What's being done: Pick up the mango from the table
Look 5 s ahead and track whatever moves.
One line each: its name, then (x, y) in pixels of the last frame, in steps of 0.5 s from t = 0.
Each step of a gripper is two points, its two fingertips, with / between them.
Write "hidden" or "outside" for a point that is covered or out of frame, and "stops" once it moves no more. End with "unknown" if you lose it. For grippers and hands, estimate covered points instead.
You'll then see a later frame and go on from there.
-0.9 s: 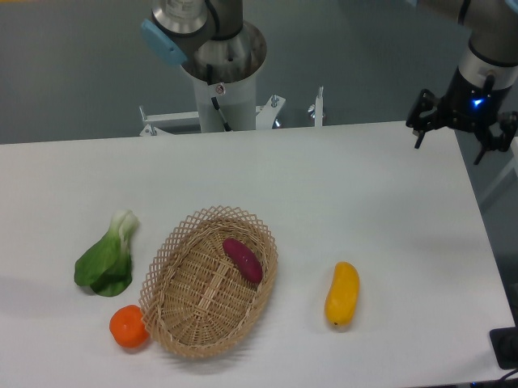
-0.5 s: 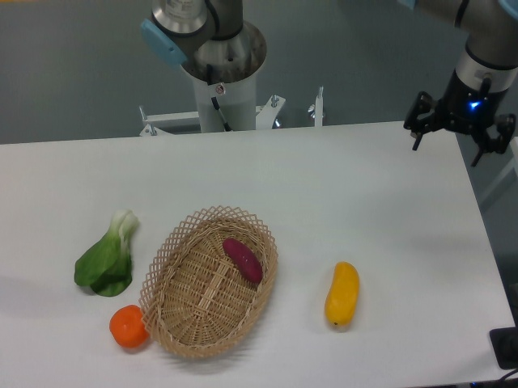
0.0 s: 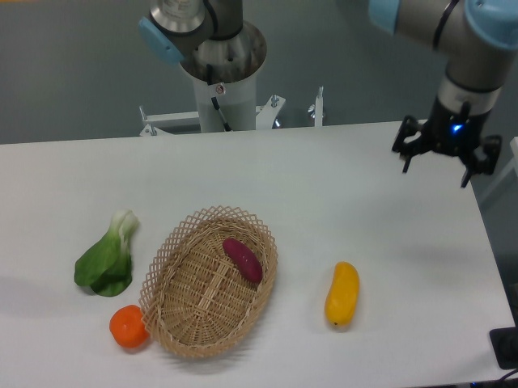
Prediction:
yellow mango: (342, 294) (342, 294) (342, 294) (342, 294) (342, 294) (342, 294) (342, 294) (342, 294) (340, 295) (355, 292) (394, 273)
gripper: (462, 183)/(408, 170) (423, 224)/(373, 213) (414, 252)/(365, 246) (411, 258)/(362, 252) (407, 262)/(359, 255) (381, 280)/(336, 270) (371, 285)/(328, 272) (363, 291)/(321, 277) (357, 292)/(326, 282) (355, 292)/(336, 285) (414, 279)/(389, 275)

